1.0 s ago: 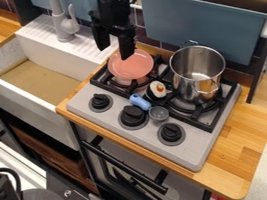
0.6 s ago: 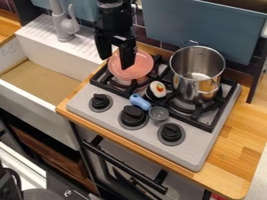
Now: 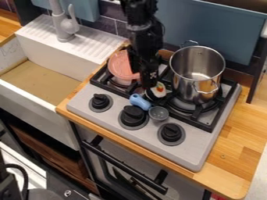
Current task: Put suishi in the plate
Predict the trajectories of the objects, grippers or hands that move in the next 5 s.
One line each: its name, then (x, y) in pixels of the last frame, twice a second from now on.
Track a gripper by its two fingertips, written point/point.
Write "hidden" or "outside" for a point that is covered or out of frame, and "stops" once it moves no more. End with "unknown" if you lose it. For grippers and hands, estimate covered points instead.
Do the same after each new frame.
sushi roll: (156, 91) (156, 91) (156, 91) (156, 92) (155, 92) (155, 80) (136, 57) (134, 54) (131, 53) (128, 54) (125, 61)
black robot gripper: (135, 73)/(147, 89) (141, 75)/(154, 92) (146, 79)/(159, 97) (148, 84)/(158, 102) (150, 88)/(158, 105) (149, 77)/(158, 90) (130, 56)/(139, 66) (126, 54)/(137, 63) (123, 52)/(136, 61) (120, 50)/(138, 60) (119, 46)/(139, 56)

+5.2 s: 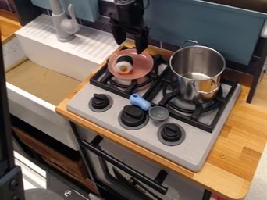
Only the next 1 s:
black robot gripper: (119, 44)/(139, 54) (120, 38)/(140, 46) (117, 37)/(138, 44)

